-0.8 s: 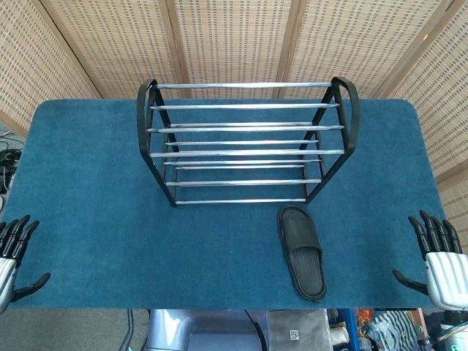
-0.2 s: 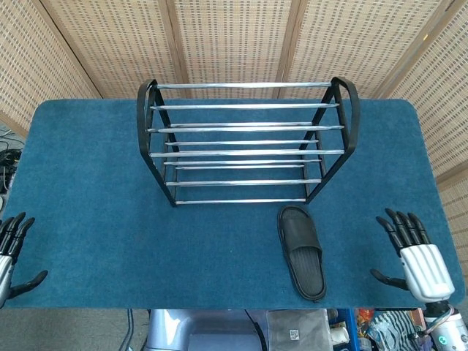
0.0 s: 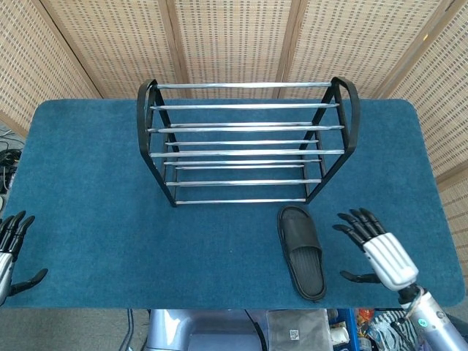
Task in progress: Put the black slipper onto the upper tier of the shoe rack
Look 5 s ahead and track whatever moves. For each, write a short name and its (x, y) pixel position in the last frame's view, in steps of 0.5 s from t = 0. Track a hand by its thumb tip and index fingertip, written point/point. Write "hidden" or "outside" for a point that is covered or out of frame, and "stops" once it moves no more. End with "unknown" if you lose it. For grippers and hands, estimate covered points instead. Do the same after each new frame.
black slipper: (302, 252) (302, 252) (302, 252) (311, 253) (327, 253) (338, 252) (338, 252) (338, 252) (338, 252) (337, 252) (332, 254)
right robot hand: (340, 273)/(333, 227) (298, 264)/(279, 235) (282, 256)/(263, 234) (295, 249)/(284, 224) (325, 243)/(322, 218) (344, 238)/(339, 207) (334, 269)/(309, 226) (328, 281)/(298, 241) (329, 281)/(299, 242) (323, 277)/(298, 245) (315, 286)/(292, 262)

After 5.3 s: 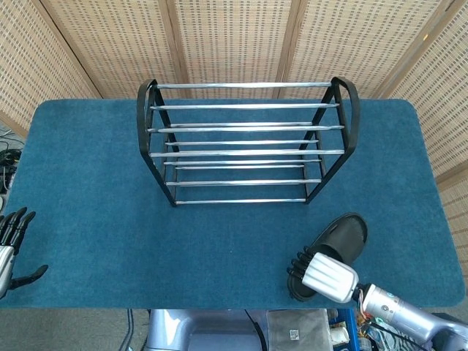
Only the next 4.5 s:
black slipper: (328, 256) (326, 241) (306, 244) (277, 218) (270, 178) (273, 153) (278, 148) (270, 149) (266, 146) (266, 144)
left robot hand: (48, 265)/(35, 212) (48, 264)/(35, 211) (49, 264)/(37, 211) (45, 260)/(31, 208) stops
right robot hand: (311, 291)/(289, 272) (303, 287)/(284, 275) (285, 294)/(266, 285) (256, 276)/(239, 263) (247, 235)/(232, 219) (247, 210)/(231, 192) (249, 205)/(234, 188) (251, 199)/(235, 184) (252, 193)/(232, 180) (252, 202)/(230, 193)

